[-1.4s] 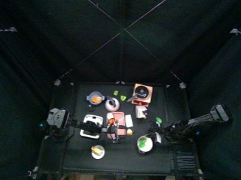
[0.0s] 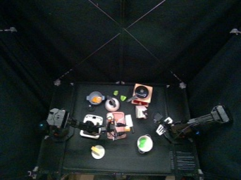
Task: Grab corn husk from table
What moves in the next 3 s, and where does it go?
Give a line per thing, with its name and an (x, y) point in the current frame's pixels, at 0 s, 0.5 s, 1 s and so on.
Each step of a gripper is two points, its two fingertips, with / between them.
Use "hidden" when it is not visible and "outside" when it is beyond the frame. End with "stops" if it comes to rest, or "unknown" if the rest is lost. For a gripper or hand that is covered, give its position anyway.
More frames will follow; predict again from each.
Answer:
right gripper: (157, 129)/(163, 123) (156, 127)/(163, 121) (156, 126)/(162, 120) (155, 125)/(162, 120) stops

